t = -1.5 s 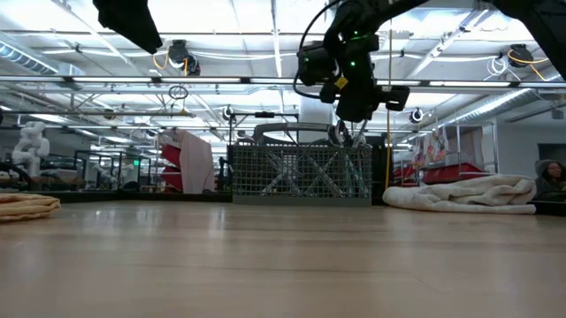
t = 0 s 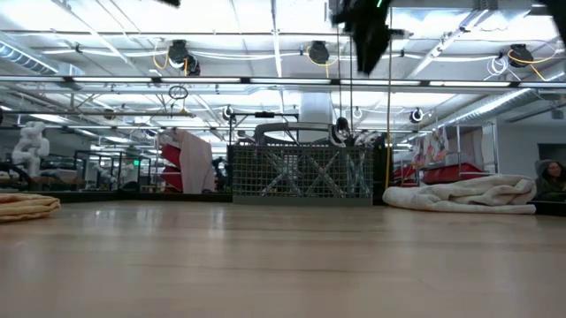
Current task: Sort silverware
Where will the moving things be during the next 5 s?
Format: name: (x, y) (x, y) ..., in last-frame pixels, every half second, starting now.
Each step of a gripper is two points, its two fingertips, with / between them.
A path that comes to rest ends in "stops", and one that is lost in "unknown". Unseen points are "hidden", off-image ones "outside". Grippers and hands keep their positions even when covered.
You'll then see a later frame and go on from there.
robot's left gripper: (180, 9)/(183, 1) outside outside (125, 9)/outside (137, 46)/(125, 19) (147, 83)/(136, 61) (149, 86)/(140, 64) stops
robot's right gripper: (368, 85)/(363, 82) (420, 3)/(419, 9) (432, 17)/(430, 30) outside/(467, 6) (451, 31)/(441, 48) (452, 48)/(441, 63) (451, 55)/(441, 70) stops

